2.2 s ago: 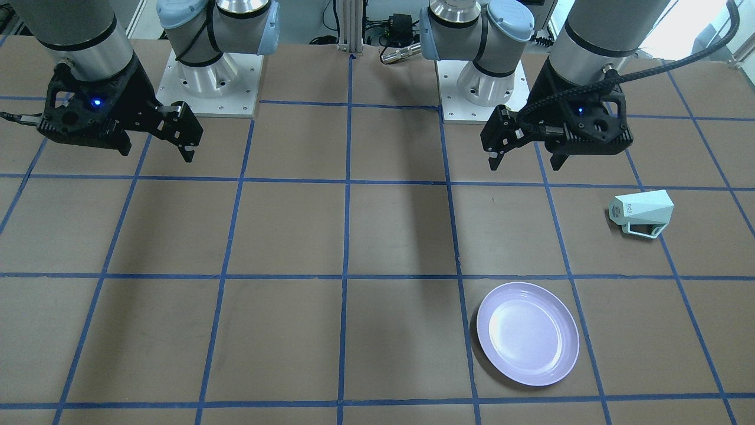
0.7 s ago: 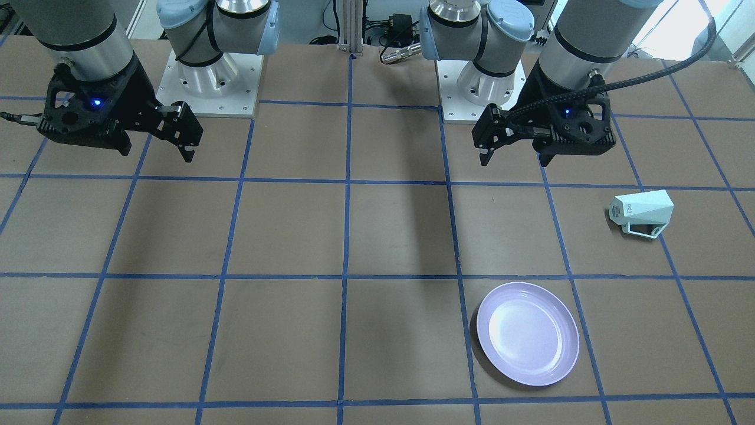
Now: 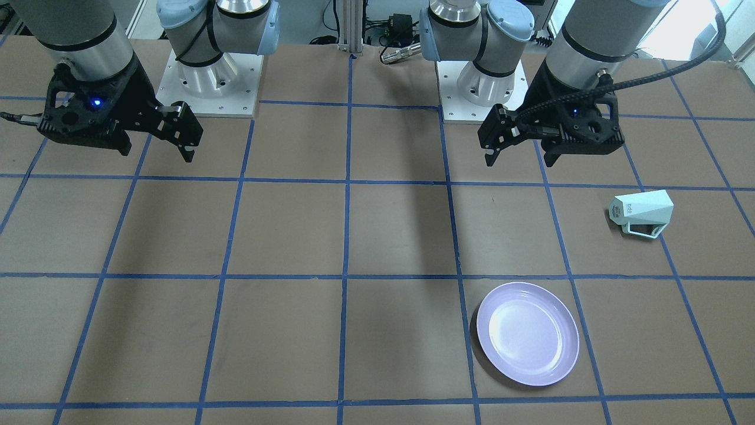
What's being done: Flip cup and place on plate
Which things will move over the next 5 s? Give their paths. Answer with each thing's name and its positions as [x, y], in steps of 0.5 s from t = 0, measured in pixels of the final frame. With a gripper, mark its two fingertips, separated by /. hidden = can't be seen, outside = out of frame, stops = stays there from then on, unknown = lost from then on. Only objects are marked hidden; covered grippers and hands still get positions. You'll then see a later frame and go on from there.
robot's left gripper: [555, 165]/[502, 165] [637, 174]/[588, 178] [698, 170]/[656, 175] [718, 171]/[684, 174] [720, 180]/[692, 178] [709, 197]/[684, 192] [688, 211]/[668, 204] [671, 214]/[655, 206] [662, 211]/[647, 202] [654, 211]/[640, 202] [642, 211]/[635, 206]

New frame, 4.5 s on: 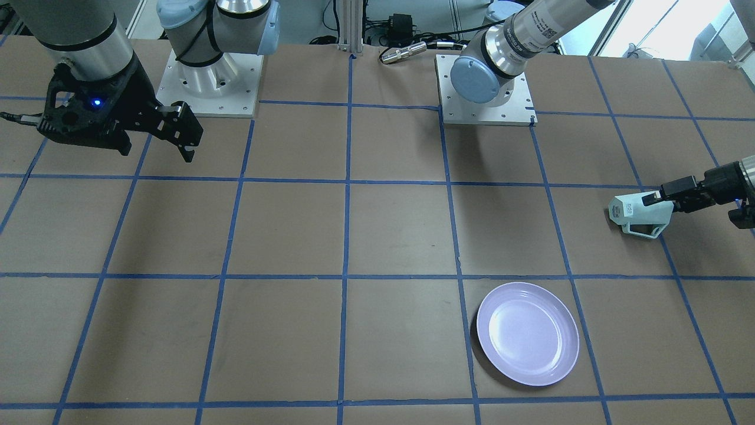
mint green faceted cup: [642, 212] [642, 213] [642, 214] [674, 218] [706, 222] [670, 257] [631, 294] [597, 311] [567, 318] [546, 323] [542, 326]
robot's left gripper: [655, 211]/[641, 202] [643, 211]/[635, 206] [652, 209]/[649, 208] [673, 208]/[671, 208] [700, 215]/[697, 214] [679, 248]/[674, 248] [622, 285]/[617, 285] [571, 301]/[566, 301] [544, 312]/[539, 311] [531, 314]/[527, 314] [528, 319]/[524, 318]

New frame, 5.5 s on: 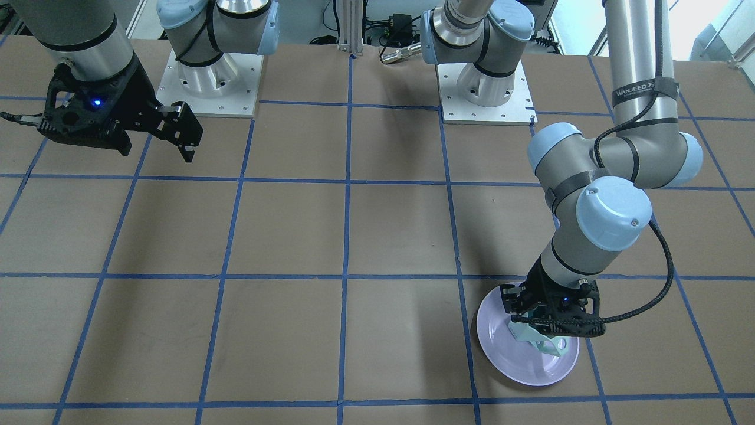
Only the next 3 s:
robot's left gripper: [535, 317]/[513, 317] [544, 300]/[493, 298] [557, 266]/[502, 266] [559, 227]/[504, 226] [558, 190]/[502, 189] [557, 177]/[502, 176] [557, 173]/[502, 172]

